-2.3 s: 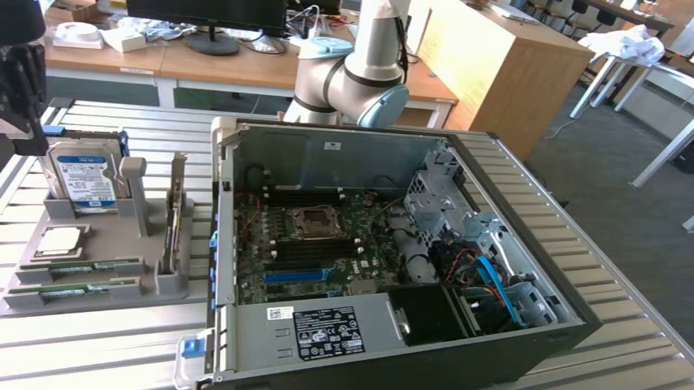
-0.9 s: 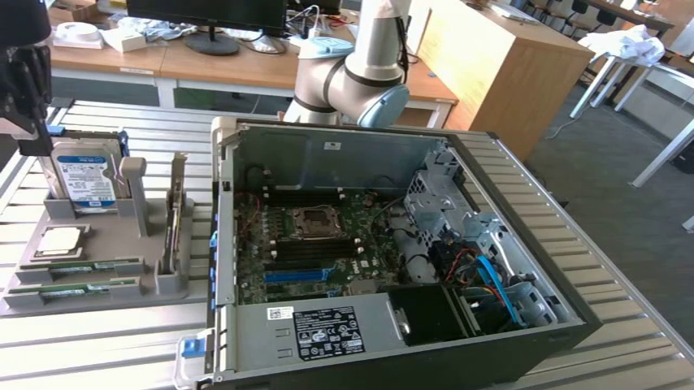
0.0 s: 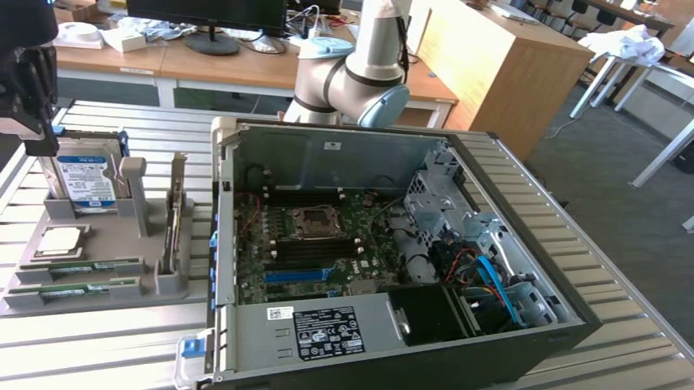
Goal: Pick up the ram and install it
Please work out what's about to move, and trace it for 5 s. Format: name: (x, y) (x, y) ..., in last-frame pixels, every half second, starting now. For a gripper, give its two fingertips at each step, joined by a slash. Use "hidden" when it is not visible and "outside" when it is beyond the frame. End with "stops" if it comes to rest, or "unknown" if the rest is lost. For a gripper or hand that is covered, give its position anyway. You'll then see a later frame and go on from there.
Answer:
gripper: (47, 154)/(47, 154) (47, 154)/(47, 154) (47, 154)/(47, 154) (49, 150)/(45, 158) (50, 148)/(44, 160) (51, 151)/(45, 163) (53, 156)/(47, 168) (54, 161)/(49, 173) (56, 166)/(51, 178) (57, 169)/(52, 181) (58, 171)/(53, 183)

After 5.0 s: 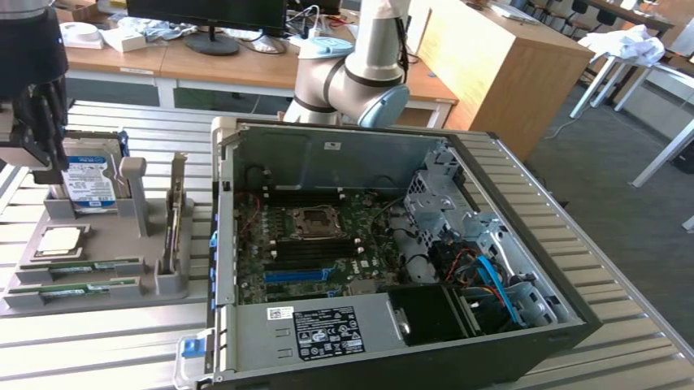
gripper: (58, 171)/(53, 183) (59, 173)/(54, 185) (60, 176)/(55, 187) (60, 177)/(55, 189) (61, 180)/(57, 192) (62, 183)/(58, 195) (63, 186)/(58, 198) (64, 188)/(60, 200) (65, 192)/(61, 204) stops

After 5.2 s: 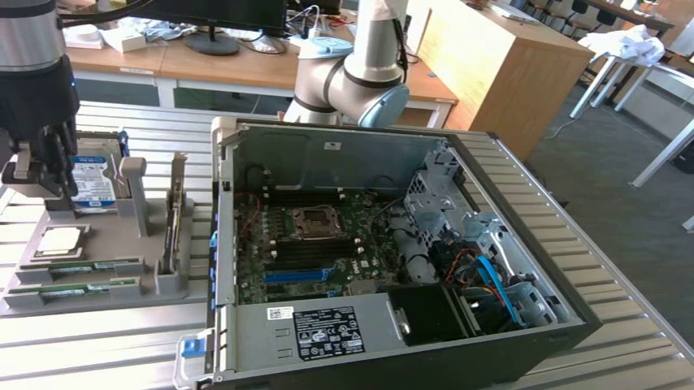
gripper: (67, 198)/(63, 210) (68, 200)/(64, 212) (69, 201)/(65, 214) (69, 203)/(65, 215) (70, 205)/(66, 217) (71, 207)/(67, 219) (71, 207)/(67, 219) (70, 208)/(66, 220) (69, 211)/(65, 223) (68, 214)/(63, 226) (66, 217)/(62, 230)

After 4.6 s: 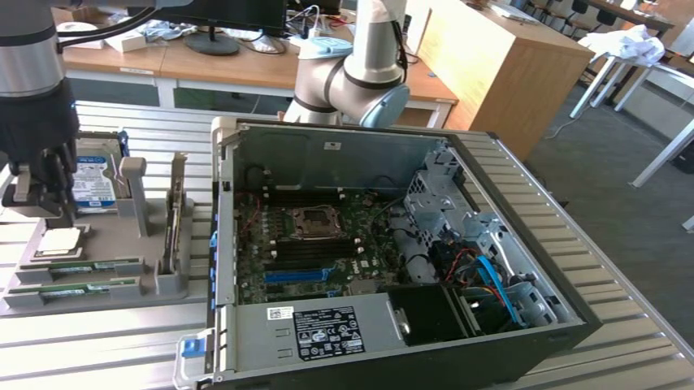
gripper: (67, 214)/(63, 227) (66, 217)/(61, 230) (64, 220)/(60, 233) (64, 222)/(59, 235) (63, 222)/(59, 235) (64, 223)/(60, 237) (65, 225)/(60, 238) (66, 228)/(61, 241) (67, 231)/(63, 244) stops

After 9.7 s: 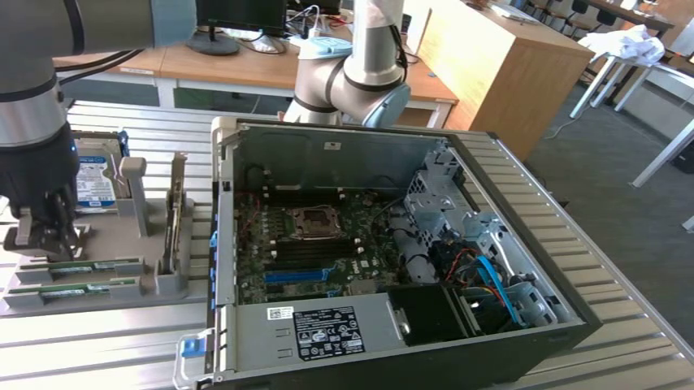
gripper: (68, 247)/(64, 261) (68, 249)/(64, 262) (69, 250)/(65, 263) (69, 250)/(65, 263) (71, 250)/(67, 263) (73, 250)/(69, 263) (74, 250)/(70, 263) (74, 250)/(70, 263) (77, 249)/(74, 263) (79, 249)/(76, 263) (83, 249)/(80, 263)

